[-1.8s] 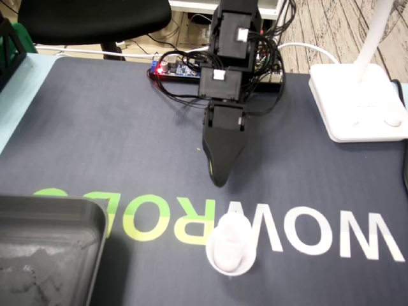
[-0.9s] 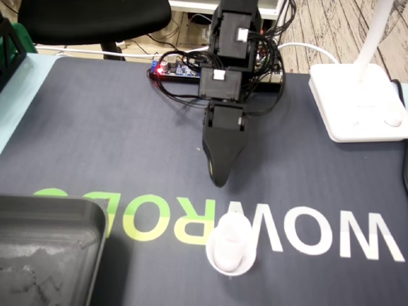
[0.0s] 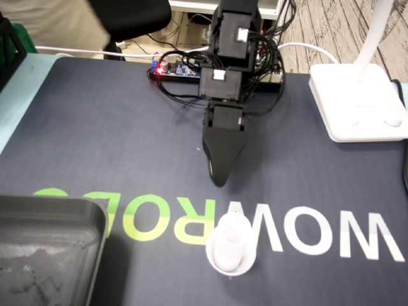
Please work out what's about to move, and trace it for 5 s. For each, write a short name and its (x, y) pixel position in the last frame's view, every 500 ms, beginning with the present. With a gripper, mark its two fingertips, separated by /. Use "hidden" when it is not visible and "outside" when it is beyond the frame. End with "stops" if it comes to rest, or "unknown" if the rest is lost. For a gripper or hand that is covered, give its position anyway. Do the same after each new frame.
black robot gripper: (217, 184)/(220, 185) (217, 184)/(220, 185) (217, 184)/(220, 185) (217, 184)/(220, 185) (217, 184)/(220, 185) (217, 184)/(220, 185) (217, 184)/(220, 185) (218, 184)/(220, 185) (218, 184)/(221, 186) (220, 185)/(224, 186) (220, 186)/(232, 188)

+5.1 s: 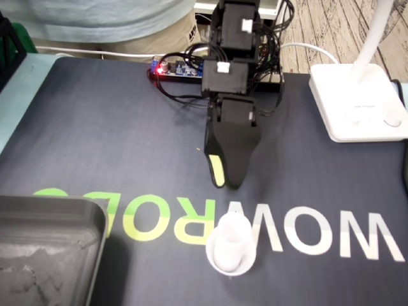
black robot gripper: (219, 186)/(234, 188) (214, 183)/(270, 175) (203, 222)/(268, 224) (204, 254)/(268, 257) (206, 267)/(268, 269) (209, 266)/(269, 267) (209, 265)/(265, 267) (215, 269)/(268, 270) (216, 270)/(261, 273) (218, 271)/(254, 274) (219, 272)/(248, 275)

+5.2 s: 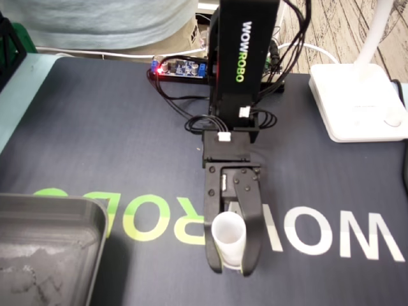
white plastic tube: (231, 240) (233, 240) (184, 241) (110, 244) hidden hidden hidden hidden (210, 211) (269, 223) (261, 236)
small white cup: (233, 245) (237, 248) (240, 251) stops
black robot gripper: (219, 273)/(245, 275) (222, 277)/(251, 279) (160, 279)/(189, 283) (66, 279)/(89, 285) outside outside outside outside (197, 266)/(233, 270) (254, 271)/(289, 272) (245, 283)/(277, 284)

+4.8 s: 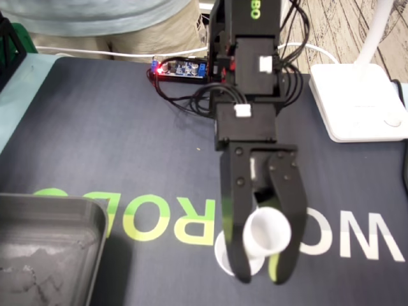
white plastic tube: (263, 235) (259, 239) (255, 243) (251, 245) (246, 245) (242, 244) stops
black robot gripper: (246, 282)/(278, 284) (243, 284)/(276, 285) (241, 285)/(275, 286) (244, 272)/(284, 269) (255, 236)/(309, 226) (266, 200)/(334, 182) (240, 192)/(274, 184) (214, 184)/(215, 186) (213, 184)/(212, 185) (216, 184)/(216, 186) (221, 185)/(221, 186)

